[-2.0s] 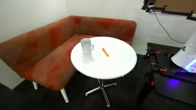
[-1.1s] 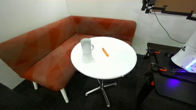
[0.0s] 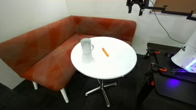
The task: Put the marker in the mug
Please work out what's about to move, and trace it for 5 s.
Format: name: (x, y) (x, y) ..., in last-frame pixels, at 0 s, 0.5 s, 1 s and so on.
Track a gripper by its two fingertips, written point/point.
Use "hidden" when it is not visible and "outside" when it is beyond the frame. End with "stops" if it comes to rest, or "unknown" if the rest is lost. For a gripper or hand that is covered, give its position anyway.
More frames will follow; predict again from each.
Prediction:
gripper: (129, 13)/(139, 15) (124, 20)/(136, 20) (121, 23)/(132, 23) (117, 24)/(128, 24) (111, 28)/(123, 28) (109, 34)/(120, 34) (106, 41)/(116, 40) (103, 42)/(113, 42) (101, 45)/(111, 44) (100, 44)/(110, 43) (100, 46)/(109, 45)

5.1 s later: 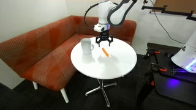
orange marker: (105, 52) (105, 52) (105, 52) (104, 53) (103, 51) (103, 47) (103, 45) (102, 42) (99, 41) (95, 39) (91, 37)
gripper: (100, 46)/(109, 46) (100, 49)/(109, 48) (101, 52)/(107, 51) (102, 52)/(104, 52) (100, 51)/(102, 51) (100, 47)/(102, 47) (102, 45)/(104, 45) (99, 42)/(101, 43) (97, 43)/(99, 43) (93, 41)/(95, 42) (90, 37)/(92, 38)

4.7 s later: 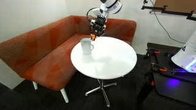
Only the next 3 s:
orange marker: (93, 38) (90, 37) (87, 36) (85, 35) (85, 42) (86, 45) (86, 46)
gripper: (92, 40)/(94, 41) (89, 36)/(91, 37) (86, 35)/(88, 36) (84, 37)/(86, 38) (82, 38)/(86, 41) (79, 35)/(87, 41) (78, 34)/(88, 40)

